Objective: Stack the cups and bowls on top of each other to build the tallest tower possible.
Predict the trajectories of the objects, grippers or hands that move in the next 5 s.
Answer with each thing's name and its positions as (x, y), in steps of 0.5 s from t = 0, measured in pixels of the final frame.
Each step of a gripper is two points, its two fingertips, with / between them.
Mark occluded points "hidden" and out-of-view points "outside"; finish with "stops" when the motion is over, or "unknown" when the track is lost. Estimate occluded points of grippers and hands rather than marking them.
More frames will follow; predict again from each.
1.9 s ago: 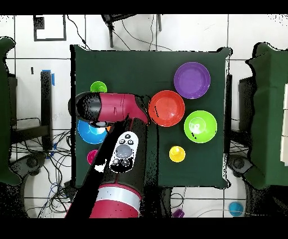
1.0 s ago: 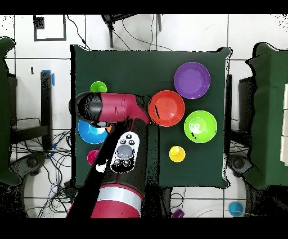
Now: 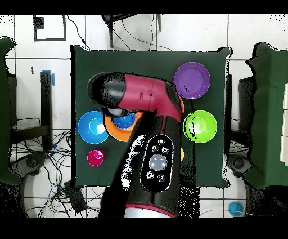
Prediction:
gripper: (128, 101)/(137, 105) (145, 79)/(155, 84) (149, 55)/(160, 60) (148, 47)/(158, 52) (146, 44)/(156, 49) (145, 46)/(155, 50) (148, 44)/(158, 48) (143, 42)/(153, 46) (144, 41)/(153, 46) (160, 36)/(168, 43) (160, 29)/(168, 37)

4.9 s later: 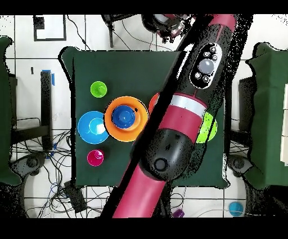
gripper: (162, 31)/(169, 39) (157, 26)/(164, 34) (167, 25)/(173, 33) (179, 20)/(186, 29) (181, 22)/(189, 31) (177, 33)/(185, 40) (166, 43)/(174, 50) (167, 49)/(175, 56) (179, 53)/(188, 60) (184, 54)/(192, 61) (184, 53)/(192, 60)

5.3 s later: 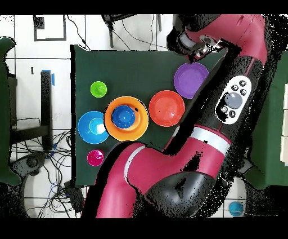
gripper: (183, 52)/(191, 60) (182, 54)/(190, 61) (187, 56)/(194, 63) (187, 57)/(195, 65) (189, 61)/(197, 68) (192, 63)/(200, 70) (191, 63)/(198, 70) (187, 62)/(194, 69) (181, 57)/(189, 64) (176, 54)/(184, 61) (173, 52)/(181, 59)

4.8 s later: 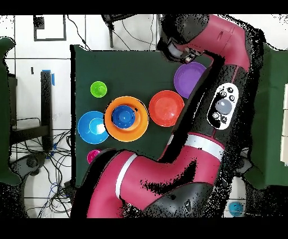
gripper: (175, 53)/(183, 60) (168, 49)/(176, 56) (158, 46)/(167, 52) (157, 46)/(166, 52) (157, 48)/(165, 54) (155, 49)/(163, 54) (152, 48)/(160, 54) (151, 52)/(159, 58) (155, 51)/(163, 57) (159, 53)/(166, 59) (164, 59)/(171, 66)

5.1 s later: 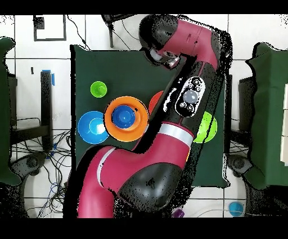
gripper: (164, 60)/(171, 66) (164, 63)/(170, 70) (163, 64)/(169, 71) (163, 64)/(169, 70) (160, 66)/(167, 72) (158, 73)/(164, 79) (159, 80)/(165, 86) (161, 85)/(167, 91) (163, 88)/(169, 94) stops

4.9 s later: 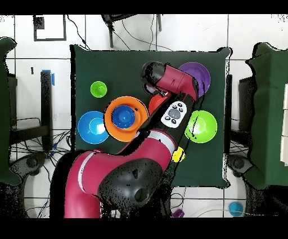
red bowl: (167, 108) (167, 108) (167, 108) (167, 108) (168, 108) (168, 108) (171, 107) (172, 105) (171, 98) (167, 85) (145, 76)
gripper: (161, 88)/(167, 93) (162, 88)/(167, 94) (161, 93)/(166, 99) (160, 94)/(165, 100) (163, 94)/(164, 95) (163, 94)/(164, 95) (163, 94)/(163, 94) (161, 88)/(161, 88) (158, 82)/(158, 82) (150, 69)/(150, 69) (130, 64)/(130, 64)

